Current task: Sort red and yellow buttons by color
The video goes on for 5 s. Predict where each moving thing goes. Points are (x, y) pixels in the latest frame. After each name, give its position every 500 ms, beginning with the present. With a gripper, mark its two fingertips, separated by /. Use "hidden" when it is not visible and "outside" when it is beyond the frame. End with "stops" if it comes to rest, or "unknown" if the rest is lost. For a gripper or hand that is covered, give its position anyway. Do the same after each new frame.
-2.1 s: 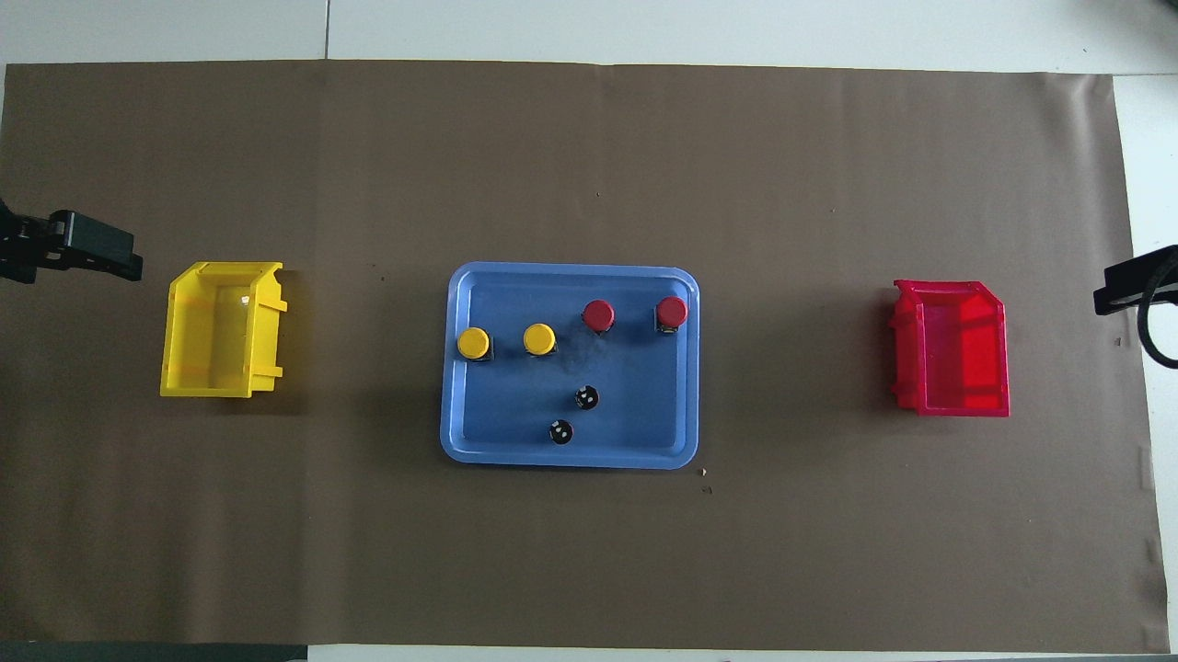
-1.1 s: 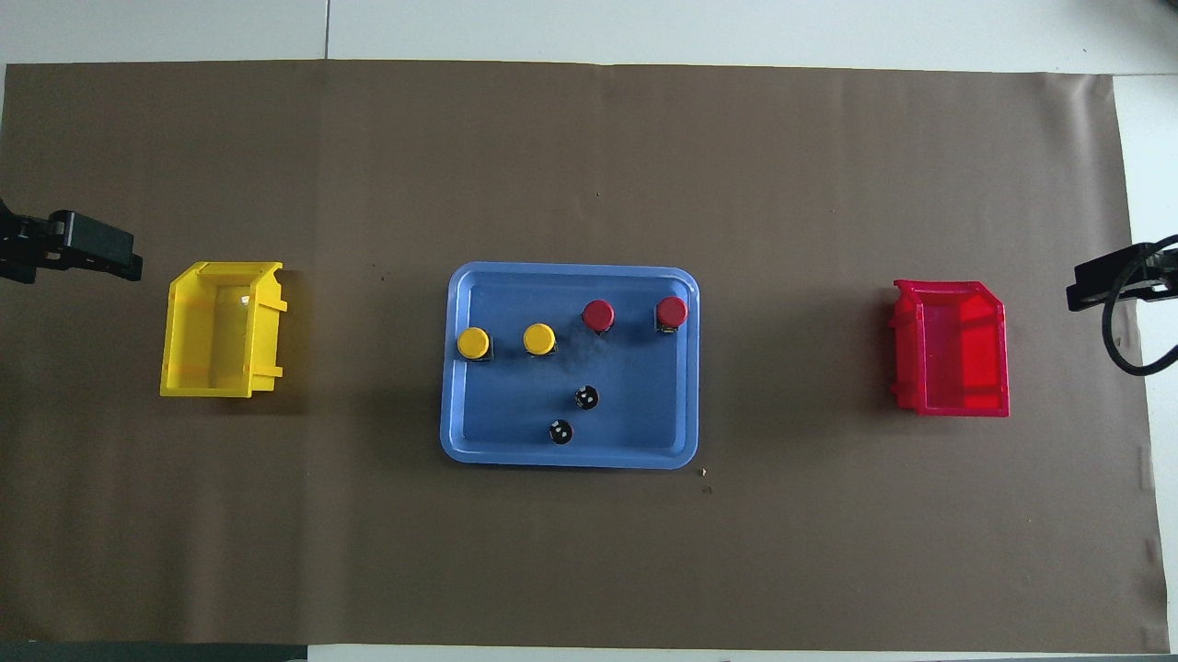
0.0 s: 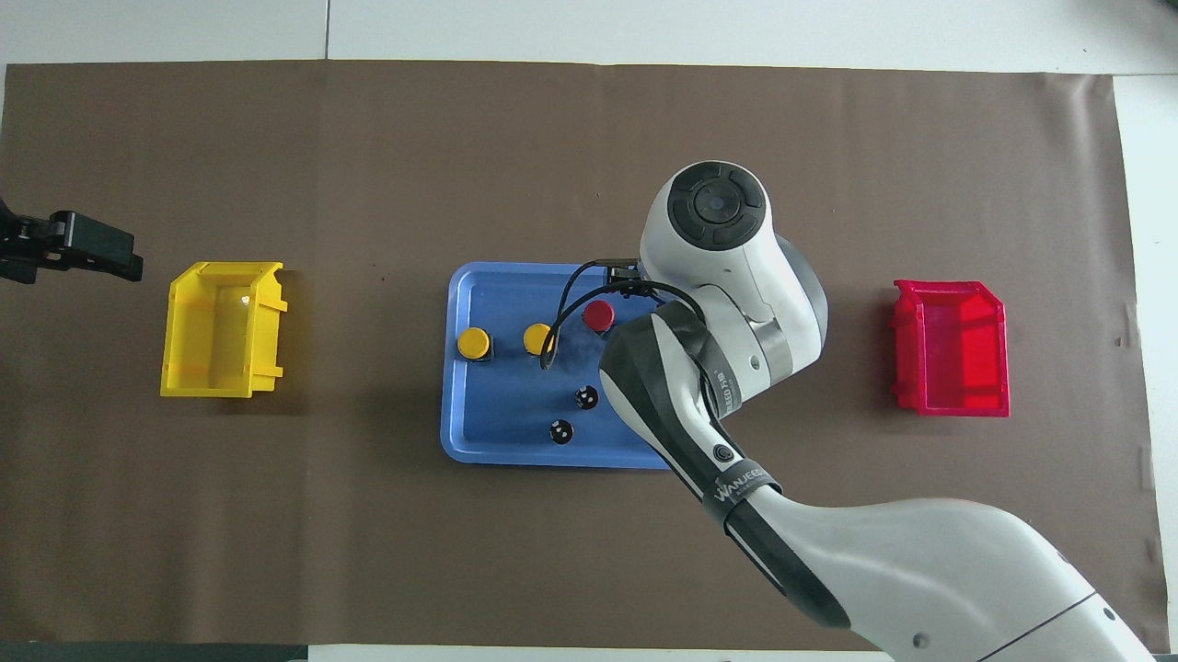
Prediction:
red button: hidden (672, 312) (677, 311) hidden (950, 355) (955, 364) stops
robot's left gripper: (129, 267)/(29, 270) (129, 267)/(29, 271) (129, 268)/(29, 271) (129, 268)/(29, 271) (129, 268)/(29, 271) (130, 268)/(29, 271) (130, 268)/(29, 271) (128, 268)/(27, 271) (121, 268)/(20, 272) (121, 268)/(20, 272) (170, 250)/(77, 262)
robot's right gripper: (694, 293)/(629, 289) (695, 311)/(647, 309) (694, 303)/(665, 302) (922, 307)/(888, 309) (980, 349)/(949, 354) (980, 366)/(950, 371) (972, 368)/(940, 374) (1017, 344)/(960, 356) (836, 258)/(755, 262) (644, 267)/(569, 264) (625, 297)/(563, 296)

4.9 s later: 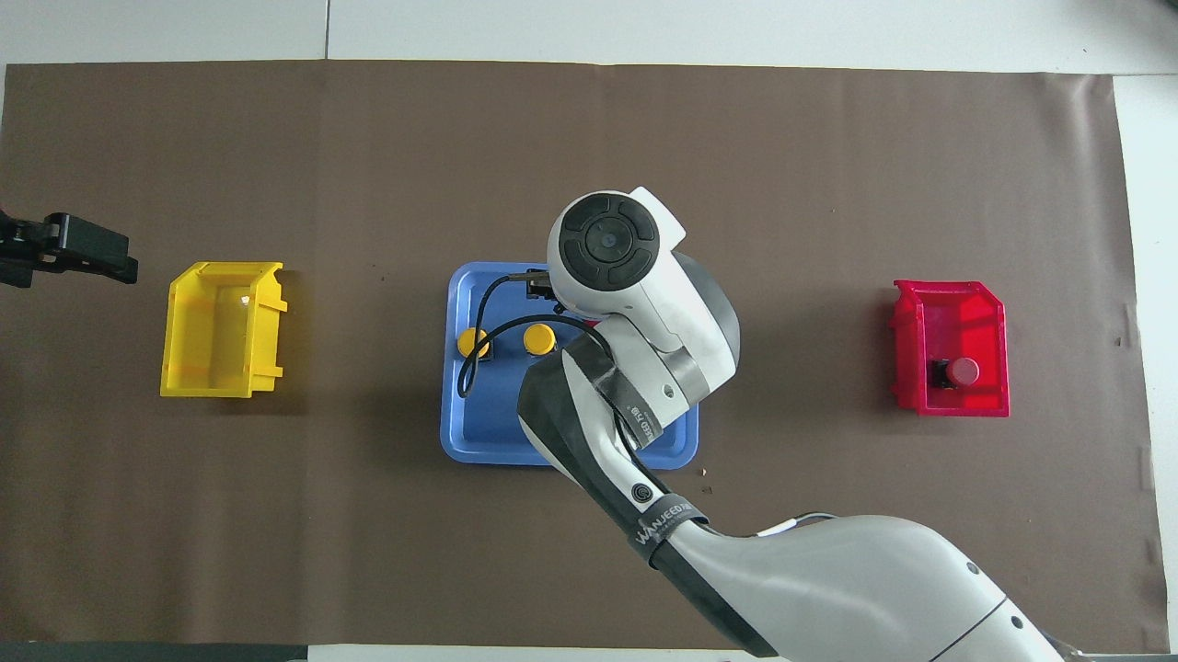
red button: (598, 316) (598, 316) hidden hidden (821, 274) (969, 292) (961, 302) (950, 317) stops
yellow button: (473, 344) (473, 344) (473, 344) (473, 344) (470, 344) (323, 319) (229, 335) (211, 348) stops
robot's left gripper: (126, 268)/(26, 273) (422, 311)/(350, 328) (487, 346)/(428, 361) (485, 340)/(446, 351) (480, 336)/(451, 345) (269, 295)/(232, 300) (172, 323)/(138, 327) (198, 340)/(167, 345) (218, 347)/(188, 350) (217, 328)/(151, 336) (107, 295)/(7, 292)
robot's right gripper: (623, 294)/(557, 292) (628, 297)/(567, 295) (621, 307)/(582, 306) (624, 309)/(594, 308) (802, 263)/(768, 267) (1018, 269)/(986, 277) (1000, 292)/(970, 300) (974, 304)/(945, 311) (974, 311)/(933, 322) (1095, 282)/(1009, 295) outside/(1125, 300)

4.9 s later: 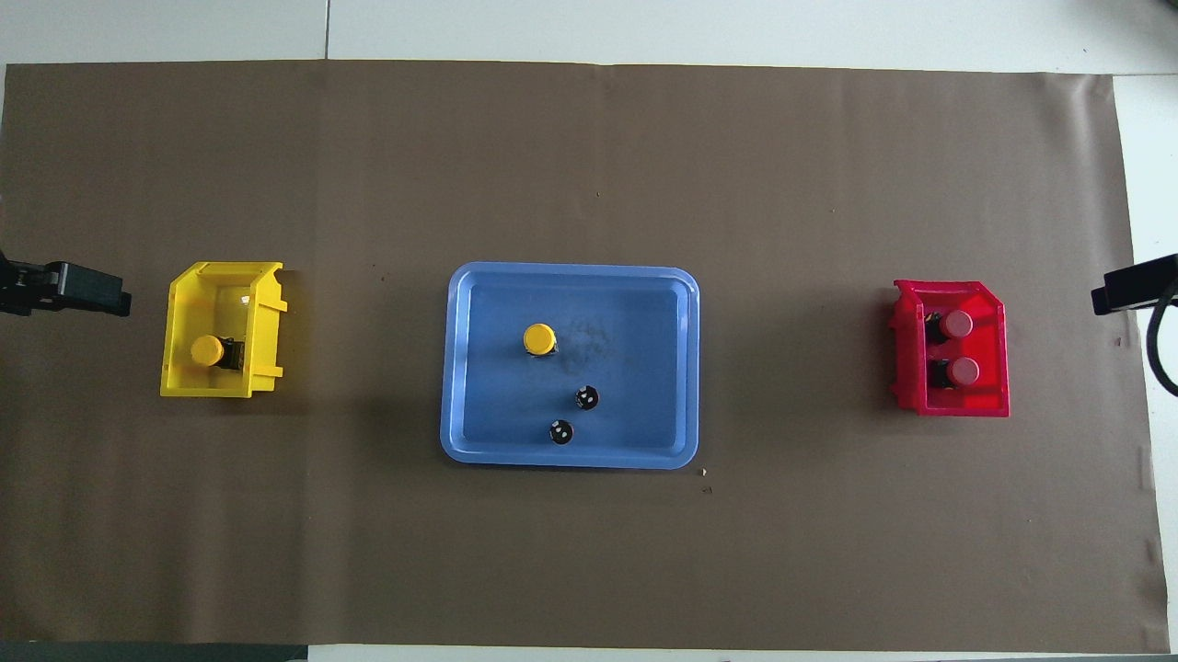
yellow button: (539, 340) (539, 340) (539, 340) (539, 340) (534, 332) (440, 310) (261, 294) (183, 293) (203, 302) (218, 309) (225, 305)
robot's left gripper: (119, 303)/(26, 303) (369, 293)/(286, 300) (540, 316)/(470, 326) (574, 332)/(508, 340) (550, 327)/(522, 332) (472, 297)/(439, 303) (243, 276)/(206, 277) (190, 288)/(158, 287) (204, 295)/(173, 294) (220, 304)/(191, 303) (238, 301)/(209, 300)
robot's right gripper: outside/(1100, 303) outside/(1135, 298) outside/(1123, 297) stops

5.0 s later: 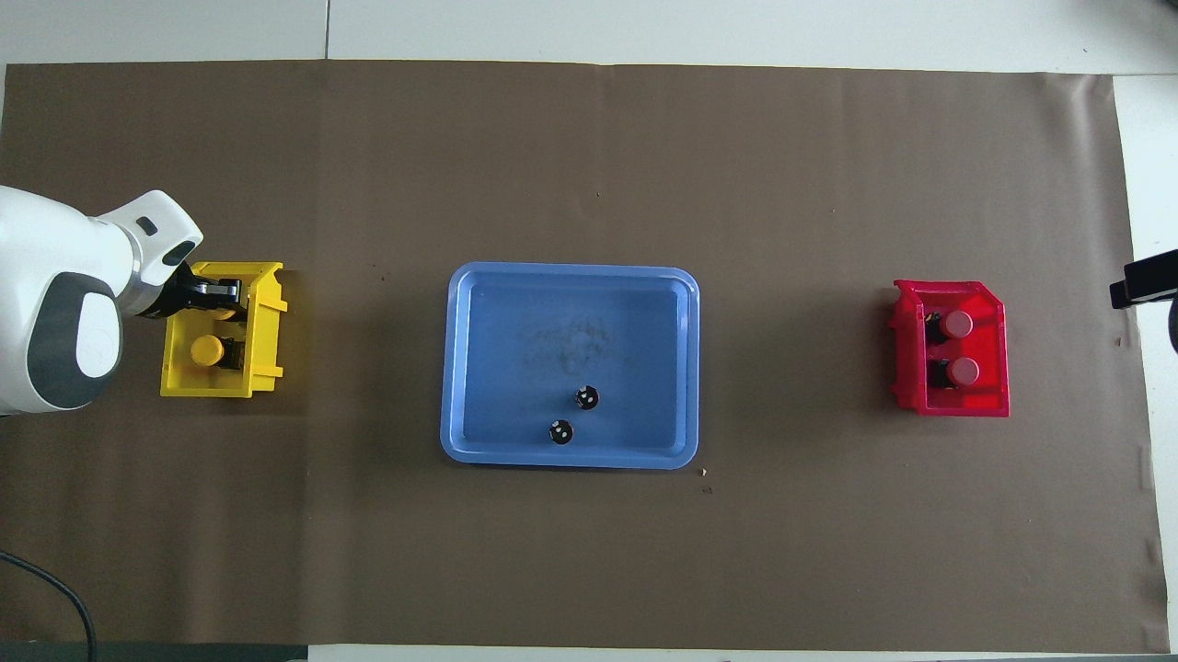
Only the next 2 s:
robot's left gripper: (238, 301)/(209, 300) (239, 300)/(203, 299) (239, 282)/(177, 282) (166, 237)/(81, 236) (105, 274)/(3, 271)

